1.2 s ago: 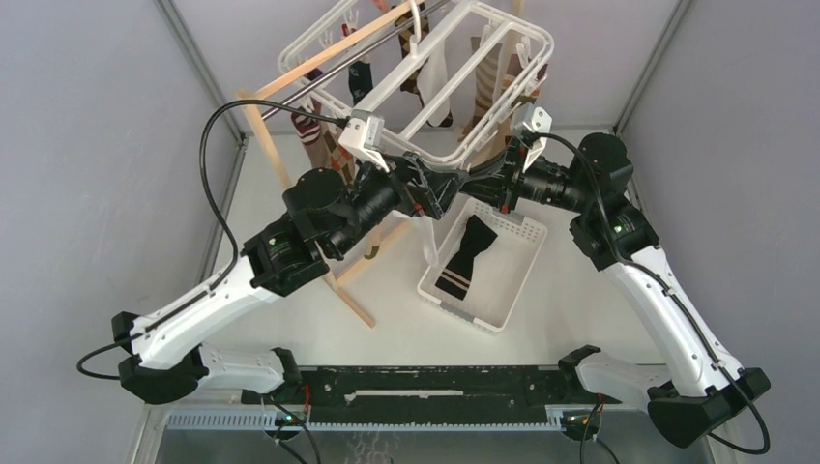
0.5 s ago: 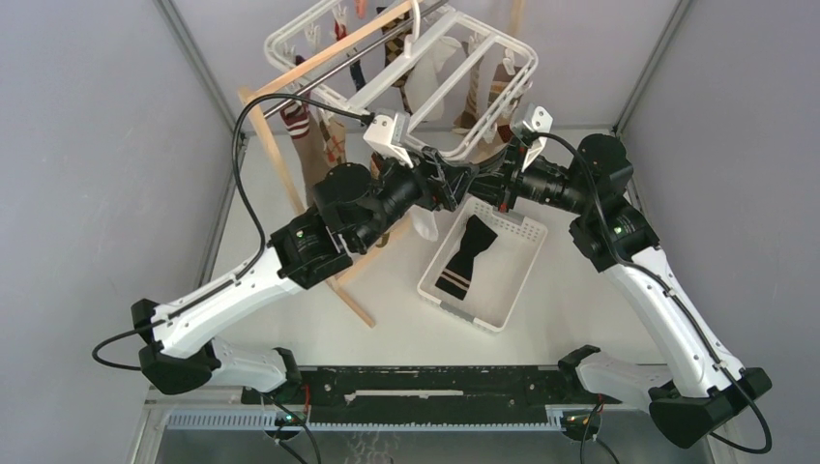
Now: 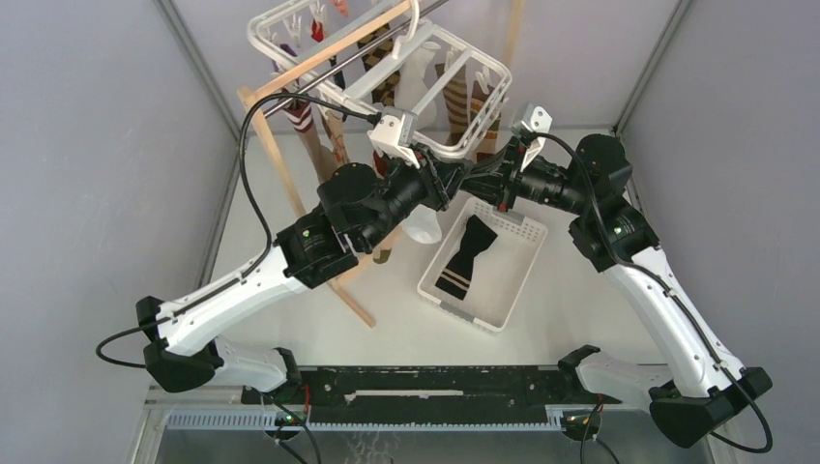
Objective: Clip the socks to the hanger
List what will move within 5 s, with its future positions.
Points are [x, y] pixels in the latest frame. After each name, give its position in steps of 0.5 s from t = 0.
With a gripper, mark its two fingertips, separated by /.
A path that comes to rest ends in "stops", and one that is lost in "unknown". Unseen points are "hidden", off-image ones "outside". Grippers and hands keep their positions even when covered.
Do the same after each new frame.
black sock with tan stripes: [466, 256] [466, 256] [466, 256] [466, 256] [466, 256] [469, 255] [477, 252] [483, 250] [483, 249] [482, 250] [483, 235]
white plastic clip hanger: [382, 64] [390, 64] [398, 64] stops
robot's left gripper: [461, 158]/[468, 160] [462, 154]/[462, 154] [461, 145]/[461, 145] [457, 151]/[457, 151] [457, 152]/[457, 152] [456, 153]/[456, 153] [456, 153]/[456, 153] [454, 155]/[455, 155] stops
robot's right gripper: [452, 179]/[453, 177] [452, 177]/[455, 172] [461, 212]/[476, 190] [476, 225]/[498, 222] [460, 232]/[482, 231] [484, 229]/[484, 229] [502, 209]/[525, 218] [477, 231]/[497, 233] [468, 250]/[494, 251] [481, 250]/[483, 250] [482, 246]/[482, 246]

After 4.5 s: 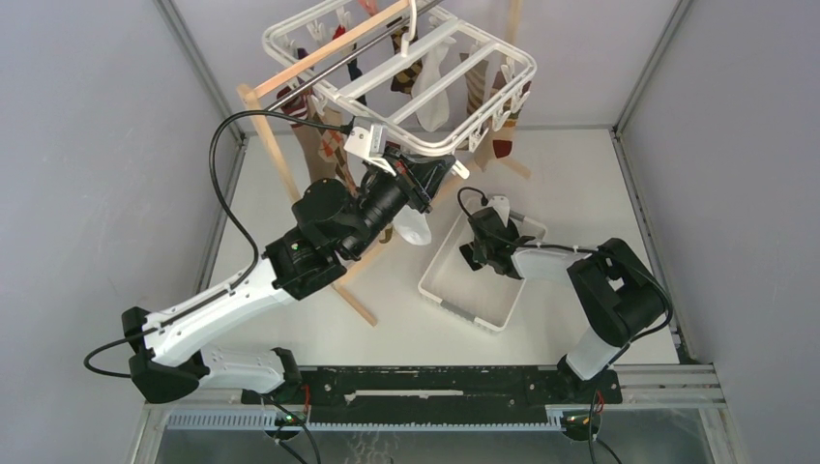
black sock with tan stripes: [482, 250] [483, 234] [493, 218] [482, 214] [470, 207] [465, 199] [464, 190] [466, 182] [467, 181] [473, 188] [463, 198]
white plastic clip hanger: [400, 68] [400, 68] [400, 68] [401, 68] [402, 68] [402, 68] [403, 68] [403, 68] [402, 68] [416, 67] [424, 67]
robot's left gripper: [450, 155]/[451, 155] [449, 156]/[449, 156] [449, 156]/[449, 156] [449, 156]/[450, 156] [450, 155]/[450, 155] [450, 156]/[451, 156] [450, 156]/[451, 156] [452, 157]/[452, 157] [453, 157]/[454, 158] [446, 157]/[465, 165] [428, 156]/[466, 169]
robot's right gripper: [481, 250]/[483, 250] [483, 245]/[483, 245] [499, 212]/[499, 212] [494, 207]/[494, 207] [479, 198]/[479, 198] [474, 187]/[474, 187] [476, 178]/[476, 178] [477, 168]/[477, 168] [478, 167]/[478, 167] [476, 166]/[476, 166] [470, 176]/[492, 151]

